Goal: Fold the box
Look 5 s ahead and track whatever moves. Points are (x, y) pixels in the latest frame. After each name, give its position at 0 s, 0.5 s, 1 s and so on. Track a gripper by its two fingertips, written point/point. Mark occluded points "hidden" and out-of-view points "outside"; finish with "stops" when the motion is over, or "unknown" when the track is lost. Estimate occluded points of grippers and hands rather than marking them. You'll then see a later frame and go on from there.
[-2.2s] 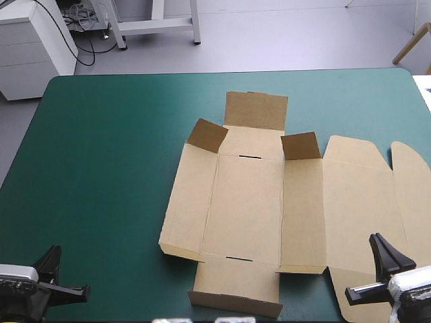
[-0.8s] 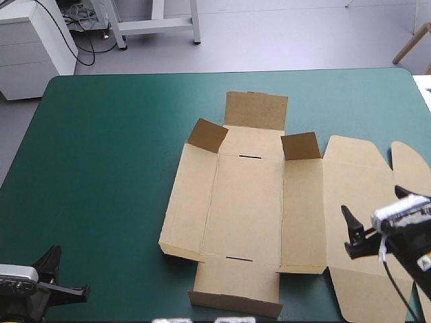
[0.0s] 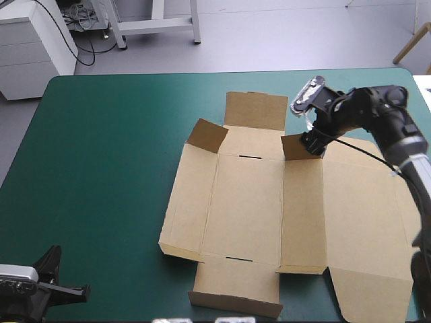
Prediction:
brown cardboard box: (296, 212) (296, 212) (281, 212) (265, 211) (249, 211) (245, 212) (240, 213) (236, 214) stops
left gripper: (54, 246)/(59, 247) (54, 246)/(59, 247) (54, 246)/(59, 247) (54, 246)/(59, 247) (54, 246)/(59, 247) (54, 246)/(59, 247) (54, 246)/(59, 247) (54, 246)/(59, 247) (37, 246)/(75, 248) (32, 244)/(82, 247) (32, 214)/(83, 218)
right gripper: (304, 143)/(322, 122) (296, 153)/(305, 134) (280, 154)/(286, 140) (264, 155)/(268, 146) (248, 156)/(249, 152) (244, 154)/(247, 145) (239, 151)/(246, 138) (235, 148)/(244, 130) (246, 136)/(273, 124) (276, 161)/(311, 147) (316, 196)/(354, 183)

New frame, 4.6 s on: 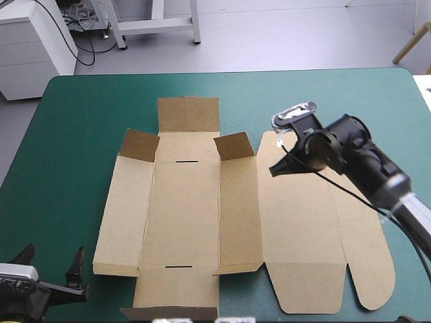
brown cardboard box: (236, 214) (236, 214) (236, 214) (236, 214) (237, 214) (239, 214) (239, 215) (237, 214) (239, 205) (242, 207) (251, 212)
left gripper: (32, 244)/(83, 247) (32, 209)/(83, 213) (58, 202)/(89, 205) (100, 214)/(98, 213) (122, 215)/(110, 215) (140, 213)/(124, 216) (140, 217)/(129, 219) (130, 212)/(127, 212) (135, 167)/(132, 166) (165, 139)/(163, 136) (198, 135)/(197, 131)
right gripper: (281, 166)/(317, 151) (321, 200)/(361, 189) (339, 221)/(381, 210) (344, 234)/(387, 223) stops

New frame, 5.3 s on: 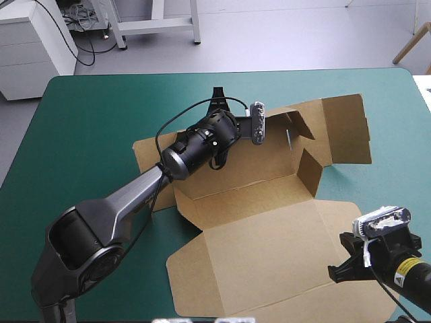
brown cardboard box: (260, 213) (261, 213) (243, 216) (236, 220) (238, 220) (238, 219) (238, 219) (237, 219) (237, 219) (233, 220) (231, 221)
left gripper: (215, 133)/(215, 129) (223, 127)/(222, 123) (203, 130)/(203, 125) (203, 139)/(203, 133) (206, 143)/(206, 137) stops
right gripper: (343, 236)/(387, 225) (343, 236)/(387, 225) (343, 236)/(387, 225) (343, 236)/(387, 225) (338, 237)/(391, 225) (326, 218)/(395, 206) (313, 161)/(378, 151) (303, 118)/(357, 108) (305, 119)/(352, 114) (303, 146)/(347, 142) (294, 174)/(337, 170)

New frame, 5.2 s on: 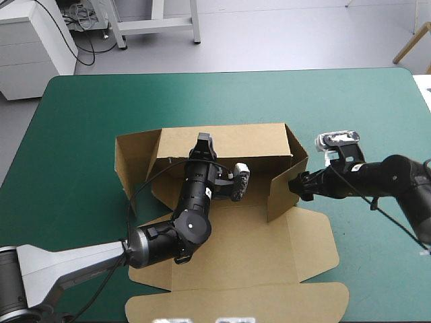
brown cardboard box: (231, 221) (230, 221) (223, 224) (217, 225) (218, 227) (227, 225) (246, 216) (245, 206) (245, 202) (246, 204) (244, 206)
left gripper: (205, 143)/(205, 137) (205, 143)/(205, 137) (201, 143)/(201, 137) (197, 143)/(197, 137) (201, 156)/(201, 135) (211, 175)/(212, 140) (222, 187)/(224, 153) (222, 179)/(224, 162) (185, 154)/(188, 149) (116, 112)/(120, 115) (71, 138)/(73, 127)
right gripper: (291, 185)/(333, 180) (268, 183)/(312, 173) (270, 175)/(295, 169) (273, 173)/(280, 170) (273, 173)/(280, 171) (282, 165)/(289, 163) (299, 148)/(306, 146) (295, 136)/(301, 134) (292, 131)/(299, 129) stops

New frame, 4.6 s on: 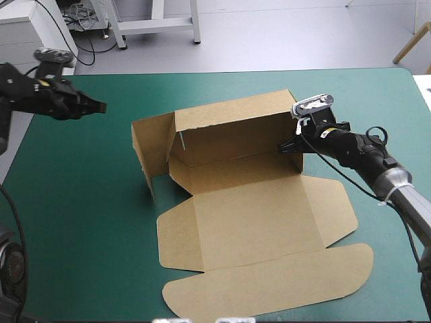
brown cardboard box: (246, 205) (243, 207) (247, 217) (247, 232) (251, 235) (252, 233) (252, 233) stops
left gripper: (94, 105)/(101, 110) (62, 151)/(62, 133) (59, 159)/(58, 138) (60, 155)/(57, 134) stops
right gripper: (293, 133)/(300, 131) (292, 133)/(299, 131) (305, 137)/(312, 136) (305, 164)/(311, 163) (297, 162)/(305, 161) (284, 149)/(326, 143) (303, 137)/(350, 132) (308, 140)/(355, 136) (286, 169)/(325, 163) (284, 173)/(319, 167) (290, 169)/(312, 165)

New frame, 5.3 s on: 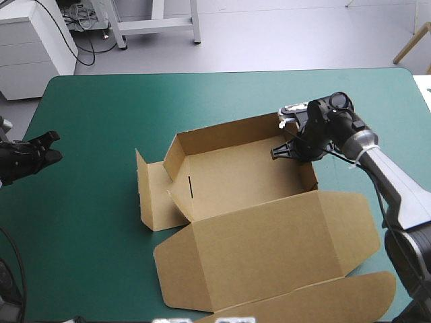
brown cardboard box: (260, 229) (259, 176) (230, 177) (232, 162) (242, 160) (245, 161) (239, 165) (228, 172) (230, 173) (228, 182) (236, 202)
left gripper: (61, 157)/(59, 137) (71, 156)/(69, 154) (99, 151)/(97, 148) (132, 134)/(131, 131) (148, 130)/(148, 126) (166, 132)/(165, 127) (183, 134)/(179, 131) (173, 129)/(152, 132) (150, 127)/(142, 128) (155, 130)/(147, 131) (176, 138)/(171, 138)
right gripper: (300, 158)/(308, 156) (326, 106)/(334, 104) (295, 104)/(303, 102) (286, 95)/(295, 94) (289, 95)/(297, 94) (290, 95)/(298, 94) (282, 98)/(290, 96) (270, 102)/(278, 100) (272, 104)/(280, 102) (276, 115)/(284, 113) (285, 133)/(292, 132)

